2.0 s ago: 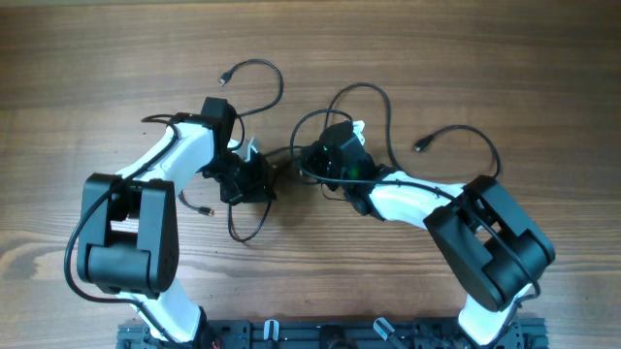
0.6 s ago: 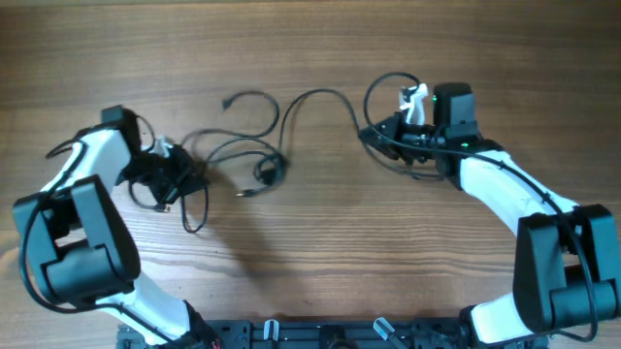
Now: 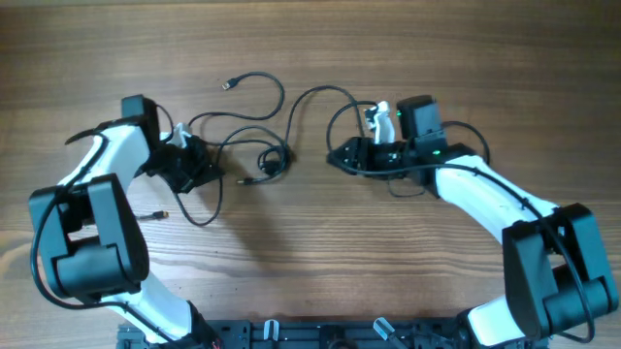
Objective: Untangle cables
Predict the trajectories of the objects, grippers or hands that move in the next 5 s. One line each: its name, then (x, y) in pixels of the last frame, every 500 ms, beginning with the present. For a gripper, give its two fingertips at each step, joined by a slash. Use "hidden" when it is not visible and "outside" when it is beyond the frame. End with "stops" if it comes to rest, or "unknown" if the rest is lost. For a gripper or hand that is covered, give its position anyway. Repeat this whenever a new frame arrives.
short black cable: (208, 181) (213, 163) (215, 161) (215, 161) (215, 161) (215, 161) (215, 161) (215, 161) (215, 161) (219, 160) (235, 161)
long knotted black cable: (332, 136) (340, 130) (342, 129) (342, 129) (342, 129) (342, 129) (342, 129) (341, 129) (342, 127) (360, 125) (383, 120)
robot's left gripper: (223, 173)/(223, 173) (239, 143)/(239, 143) (244, 142)/(244, 142) (244, 142)/(244, 142) (244, 142)/(244, 142) (244, 142)/(244, 142) (244, 142)/(244, 142) (244, 142)/(244, 142) (242, 143)/(242, 143) (218, 151)/(218, 151) (202, 160)/(202, 160)
robot's right gripper: (327, 158)/(346, 162) (316, 145)/(324, 141) (303, 129)/(313, 116) (296, 123)/(302, 110) (289, 151)/(292, 132) (289, 149)/(292, 131) (287, 140)/(291, 120) (290, 136)/(291, 134) (287, 128)/(288, 127) (343, 132)/(344, 131) (366, 128)/(367, 128)

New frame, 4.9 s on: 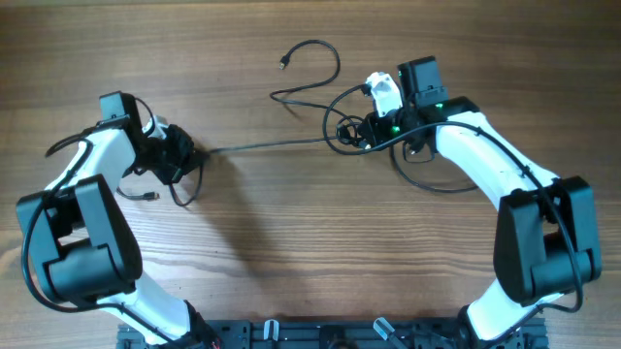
short black cable: (223, 162) (283, 158) (272, 159) (271, 160) (270, 160) (270, 161) (270, 161) (270, 161) (268, 159) (267, 157) (265, 155)
long knotted black cable: (376, 123) (412, 109) (409, 111) (405, 118) (401, 124) (398, 129) (398, 129) (398, 129) (402, 129) (407, 129) (408, 130)
robot's left gripper: (204, 158)/(205, 158) (175, 168)/(175, 168) (214, 149)/(222, 131) (234, 145)/(242, 126) (241, 157)/(259, 139) (243, 164)/(264, 147) (245, 165)/(267, 148) (245, 165)/(267, 148) (254, 166)/(272, 148) (271, 156)/(277, 138) (289, 157)/(294, 147)
robot's right gripper: (363, 130)/(364, 129) (404, 115)/(405, 116) (372, 115)/(373, 115) (368, 114)/(382, 129) (352, 148)/(369, 152) (345, 150)/(356, 145) (353, 147)/(360, 143) (351, 149)/(362, 143) (354, 150)/(359, 147) (346, 121)/(347, 122) (355, 99)/(355, 100)

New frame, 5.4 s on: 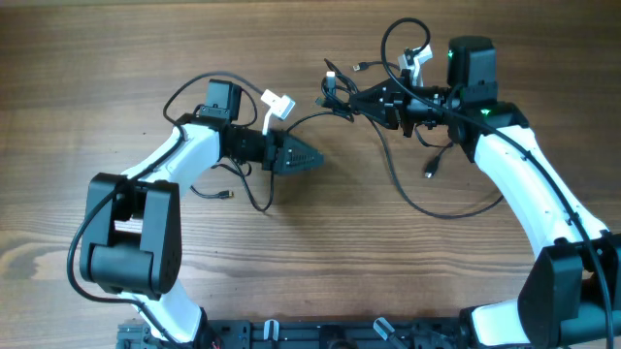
short black cable: (264, 155) (264, 155) (264, 153) (258, 149) (249, 146) (247, 147) (244, 150) (239, 155) (238, 156) (234, 158) (234, 159)
long knotted black cable: (406, 133) (406, 133) (406, 131) (395, 127) (378, 125) (378, 129) (376, 130) (373, 132) stops
robot's left gripper: (316, 152)/(321, 159) (311, 109)/(327, 120) (320, 110)/(330, 115) (310, 122)/(312, 104) (327, 130)/(330, 105) (308, 121)/(309, 98) (308, 121)/(309, 98) (308, 117)/(309, 102) (308, 118)/(309, 101) (309, 109)/(309, 108) (309, 108)/(309, 107)
robot's right gripper: (351, 102)/(351, 102) (351, 102)/(351, 103) (352, 89)/(352, 90) (342, 74)/(342, 75) (316, 79)/(316, 80) (324, 74)/(325, 75) (307, 83)/(308, 84) (303, 87)/(304, 88) stops

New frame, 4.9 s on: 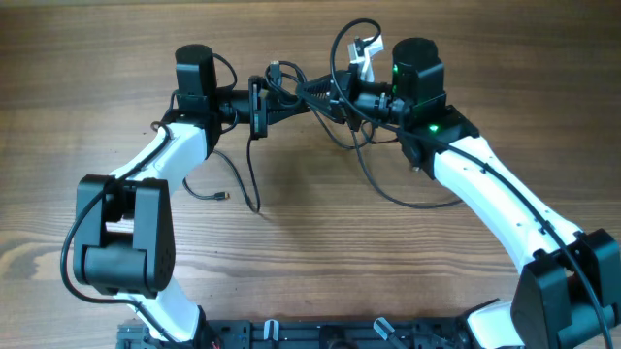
short black cable: (235, 157) (229, 165) (218, 175) (215, 180) (231, 184) (229, 181) (229, 181) (229, 181) (224, 180) (214, 162) (238, 141)
long knotted black cable: (370, 134) (372, 133) (383, 143) (409, 147) (403, 152) stops
robot's left gripper: (309, 108)/(309, 108) (302, 126)/(302, 126) (280, 136)/(280, 136) (287, 145)/(288, 143) (283, 160)/(306, 139) (248, 127)/(248, 127) (186, 131)/(190, 128) (181, 138)/(190, 130) stops
robot's right gripper: (299, 91)/(299, 92) (301, 89)/(302, 90) (316, 106)/(316, 107) (365, 134)/(366, 134) (357, 132)/(382, 145) (328, 143)/(351, 149) (252, 168)/(277, 164) (232, 192)/(247, 187) (238, 191)/(238, 191) (219, 170)/(219, 170) (247, 131)/(247, 130)

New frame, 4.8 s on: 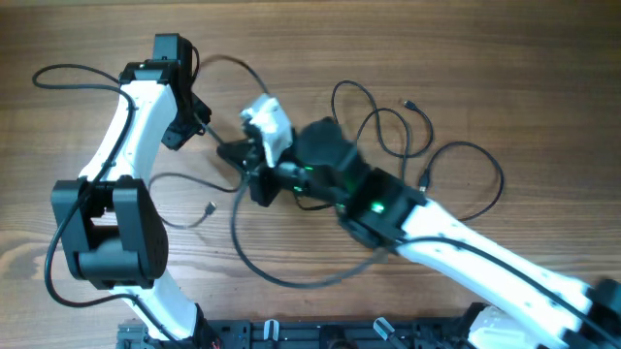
short black cable: (209, 150) (281, 126) (383, 82) (495, 73) (558, 111) (563, 143) (574, 157) (585, 170) (582, 158) stops
robot's right gripper: (223, 147)/(223, 146) (301, 121)/(301, 121) (400, 74)/(401, 73) (521, 52)/(521, 53) (605, 87)/(606, 87) (609, 140)/(610, 141) (615, 166)/(615, 166) outside (619, 142)/outside (617, 154)/(617, 154) (544, 130)/(547, 135)

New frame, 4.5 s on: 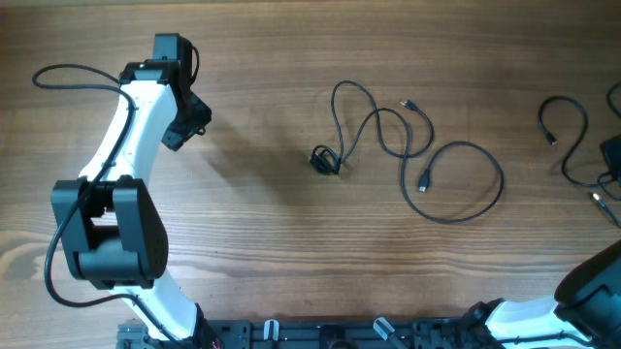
long knotted black cable: (403, 152) (403, 152) (403, 152) (401, 152) (385, 153) (365, 155) stops
robot's left gripper: (177, 141)/(194, 127) (184, 136)/(191, 130) (192, 133)/(192, 133) (195, 134)/(197, 132) (195, 134)/(198, 131) (204, 129)/(209, 125) (200, 130)/(209, 122) (195, 130)/(206, 121) (191, 132)/(206, 119) stops
robot's right gripper: (617, 154)/(617, 154) (544, 130)/(547, 135) (408, 132)/(418, 137) (318, 147)/(333, 149) (298, 158)/(300, 158) (260, 172)/(267, 173) (271, 177)/(305, 181) (255, 173)/(292, 158) (264, 155)/(267, 154) (257, 176)/(267, 169) (258, 182)/(270, 173)

